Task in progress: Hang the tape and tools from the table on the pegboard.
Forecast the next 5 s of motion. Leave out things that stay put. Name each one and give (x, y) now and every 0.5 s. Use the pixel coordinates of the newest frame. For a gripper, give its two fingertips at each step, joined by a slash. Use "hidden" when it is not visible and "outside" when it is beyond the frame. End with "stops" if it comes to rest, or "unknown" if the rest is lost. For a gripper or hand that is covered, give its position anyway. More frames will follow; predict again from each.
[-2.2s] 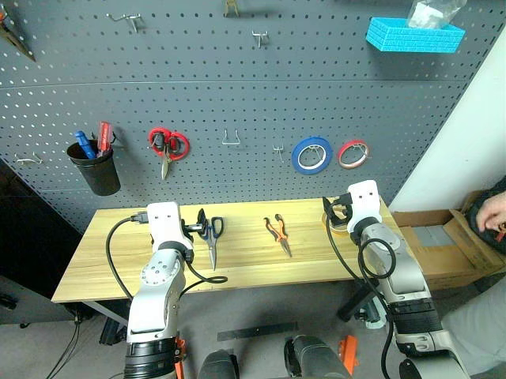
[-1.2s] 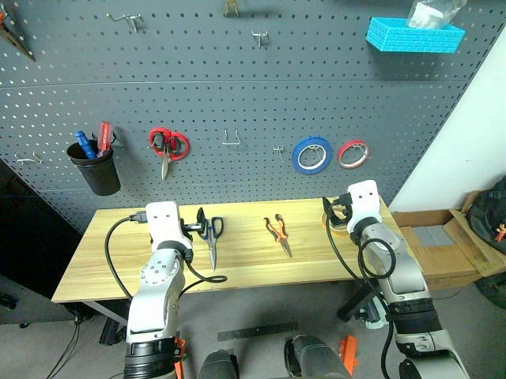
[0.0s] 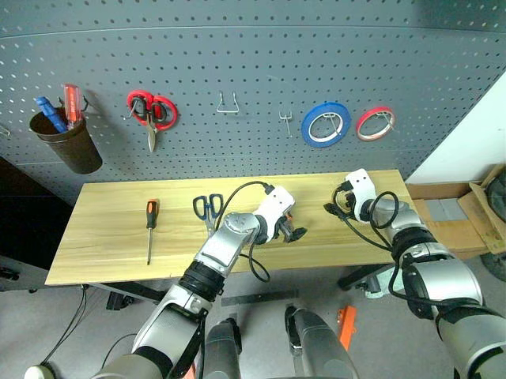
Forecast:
yellow tape roll: (350, 199) (351, 197) (354, 191) (355, 190) (354, 190) (349, 191) (320, 189) (276, 184) (266, 218) (264, 216) (268, 208)
orange-handled pliers: (288, 217) (288, 215) (290, 210) (290, 209) (290, 210) (289, 212) (283, 221) (277, 230) (281, 233) (280, 232) (285, 226)
blue-handled scissors: (210, 218) (210, 215) (210, 210) (210, 208) (211, 208) (211, 211) (209, 225) (208, 236) (210, 238) (210, 237) (213, 228)
left gripper: (278, 213)/(306, 230) (277, 212)/(305, 229) (280, 207)/(308, 224) (280, 204)/(309, 220) (280, 201)/(311, 217) (271, 196)/(303, 211) (235, 177)/(268, 190) (224, 152)/(259, 162) (224, 156)/(259, 166) (210, 193)/(244, 199) (205, 211)/(239, 215)
right gripper: (324, 206)/(353, 198) (320, 208)/(350, 200) (323, 202)/(352, 198) (330, 202)/(352, 198) (337, 203)/(351, 199) (336, 206)/(344, 201) (307, 207)/(319, 198) (288, 176)/(325, 164) (287, 170)/(326, 162) (286, 196)/(318, 189) (273, 216)/(298, 205)

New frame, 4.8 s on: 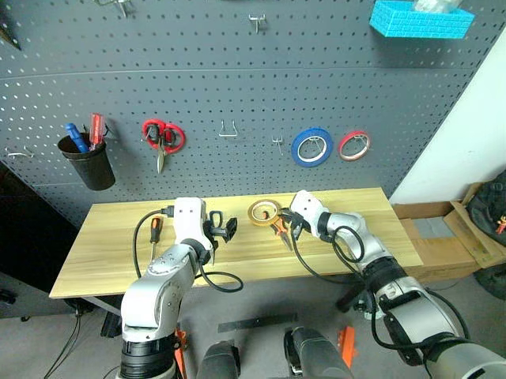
yellow tape roll: (265, 212) (273, 201) (273, 193) (274, 189) (282, 185) (289, 182) (289, 182) (296, 186) (314, 191) (323, 185) (314, 157)
orange-handled pliers: (281, 229) (291, 221) (291, 215) (292, 211) (293, 209) (295, 208) (295, 208) (297, 208) (297, 207) (293, 211) (283, 223)
blue-handled scissors: (210, 233) (216, 220) (213, 212) (214, 208) (215, 205) (217, 203) (217, 202) (219, 202) (217, 202) (215, 210) (212, 228)
left gripper: (201, 216)/(235, 219) (212, 205)/(245, 208) (214, 212)/(248, 216) (212, 212)/(246, 216) (209, 214)/(244, 218) (206, 216)/(241, 220) (205, 215)/(241, 218) (208, 212)/(244, 215) (220, 203)/(256, 207) (227, 186)/(262, 190) (224, 159)/(260, 164)
right gripper: (277, 213)/(304, 205) (267, 220)/(289, 205) (273, 219)/(289, 201) (271, 208)/(286, 195) (276, 203)/(287, 193) (281, 198)/(288, 192) (281, 198)/(287, 192) (286, 203)/(292, 197) (300, 210)/(305, 202) (304, 206)/(310, 197) (293, 181)/(299, 171)

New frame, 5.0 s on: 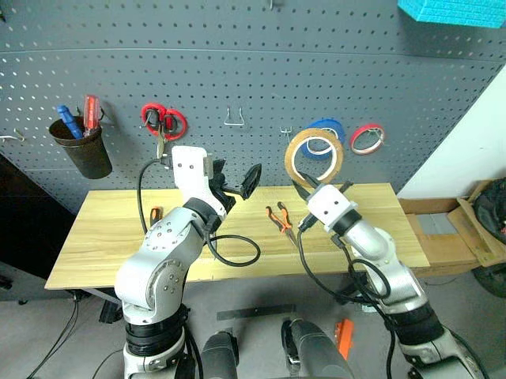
yellow tape roll: (314, 157) (297, 150) (292, 152) (297, 148) (300, 139) (303, 131) (302, 125) (300, 122) (309, 123) (308, 133) (311, 143)
orange-handled pliers: (283, 223) (285, 227) (285, 227) (289, 226) (291, 221) (293, 216) (295, 213) (296, 210) (301, 215) (262, 185) (237, 85)
blue-handled scissors: (212, 228) (214, 231) (216, 231) (219, 228) (218, 221) (217, 214) (216, 210) (217, 208) (219, 208) (220, 214) (224, 220)
left gripper: (224, 159)/(260, 164) (237, 155)/(273, 160) (241, 163)/(275, 168) (239, 171)/(273, 177) (235, 194)/(269, 199) (231, 217)/(265, 222) (227, 229)/(261, 232) (229, 235)/(263, 238) (221, 231)/(255, 232) (179, 191)/(219, 193) (186, 142)/(230, 143)
right gripper: (293, 181)/(299, 171) (282, 172)/(289, 164) (277, 175)/(289, 166) (280, 186)/(313, 175) (282, 198)/(312, 188) (283, 209)/(310, 202) (286, 213)/(307, 208) (292, 213)/(301, 209) (294, 221)/(302, 216) (255, 189)/(270, 180) (228, 93)/(247, 83)

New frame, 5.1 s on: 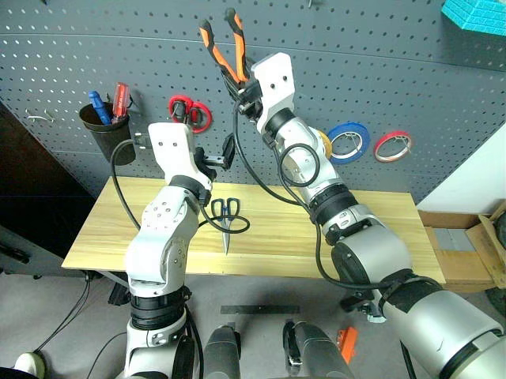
yellow tape roll: (311, 145) (314, 137) (318, 125) (320, 124) stops
orange-handled pliers: (232, 65) (241, 69) (249, 58) (253, 47) (259, 33) (263, 22) (266, 34) (268, 40) (265, 32) (258, 36) (258, 36)
blue-handled scissors: (225, 221) (226, 215) (225, 208) (226, 207) stops
left gripper: (187, 133)/(232, 133) (202, 148)/(243, 150) (195, 161)/(237, 163) (195, 162)/(237, 163) (194, 162)/(236, 164) (194, 163)/(236, 164) (192, 161)/(233, 163) (190, 160)/(232, 162) (190, 160)/(232, 162) (192, 158)/(235, 160) (196, 147)/(240, 150)
right gripper: (222, 73)/(242, 63) (230, 79)/(251, 70) (239, 67)/(259, 60) (242, 54)/(263, 48) (246, 37)/(268, 33) (249, 24)/(271, 21) (254, 38)/(276, 34) (257, 46)/(278, 43) (252, 37)/(274, 35) (246, 40)/(268, 38) (245, 42)/(268, 39)

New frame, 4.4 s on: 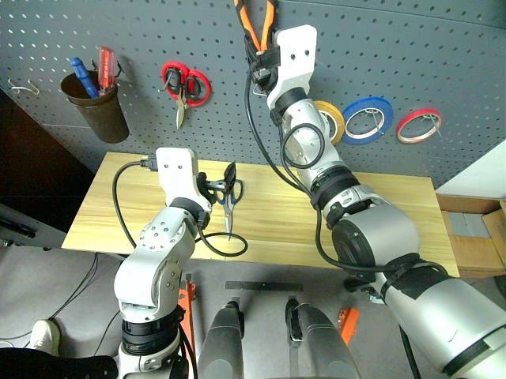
yellow tape roll: (323, 122) (324, 123) (325, 123) (324, 123) (326, 124) (330, 125) (336, 126) (336, 126) (336, 126) (338, 126) (316, 129)
orange-handled pliers: (259, 36) (258, 36) (257, 37) (260, 34) (263, 32) (271, 39) (279, 47) (280, 75) (288, 81) (289, 81) (267, 88)
left gripper: (191, 160)/(234, 162) (195, 149)/(239, 152) (199, 137)/(244, 141) (197, 136)/(242, 140) (195, 134)/(240, 139) (190, 136)/(236, 143) (186, 140)/(232, 147) (181, 143)/(228, 149) (184, 138)/(231, 145) (191, 132)/(236, 140) (200, 188)/(238, 190)
right gripper: (246, 40)/(268, 38) (245, 41)/(268, 39) (245, 43)/(267, 39) (248, 39)/(270, 37) (251, 35)/(273, 35) (259, 42)/(281, 42) (268, 50)/(289, 50) (270, 77)/(292, 77) (257, 96)/(300, 87) (268, 126)/(305, 107) (275, 193)/(297, 162)

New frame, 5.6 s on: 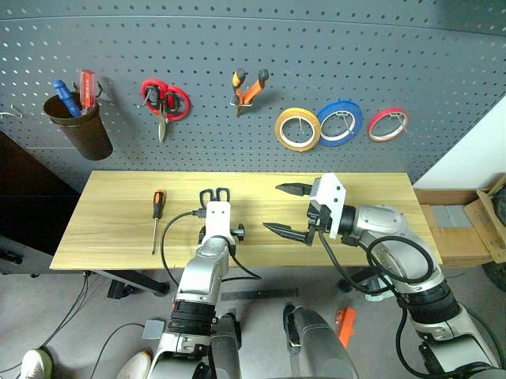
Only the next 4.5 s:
yellow tape roll: (297, 130) (296, 130) (293, 130) (293, 130) (294, 131) (298, 135) (300, 139) (298, 145) stops
orange-handled pliers: (247, 91) (245, 92) (242, 93) (242, 93) (243, 94) (250, 98) (255, 103) (255, 109) stops
blue-handled scissors: (215, 212) (214, 212) (213, 213) (212, 213) (206, 206) (189, 175) (174, 148) (166, 135) (168, 136) (175, 137)
left gripper: (206, 227)/(240, 226) (200, 228)/(235, 227) (197, 229)/(228, 228) (200, 229)/(218, 229) (203, 223)/(208, 223) (185, 200)/(191, 200) (170, 178)/(176, 178) (164, 167)/(170, 167) (164, 165)/(176, 165) (154, 175)/(192, 174)
right gripper: (263, 223)/(276, 187) (261, 223)/(274, 187) (261, 219)/(274, 184) (263, 212)/(277, 179) (262, 204)/(277, 170) (254, 173)/(276, 141) (246, 147)/(274, 117) stops

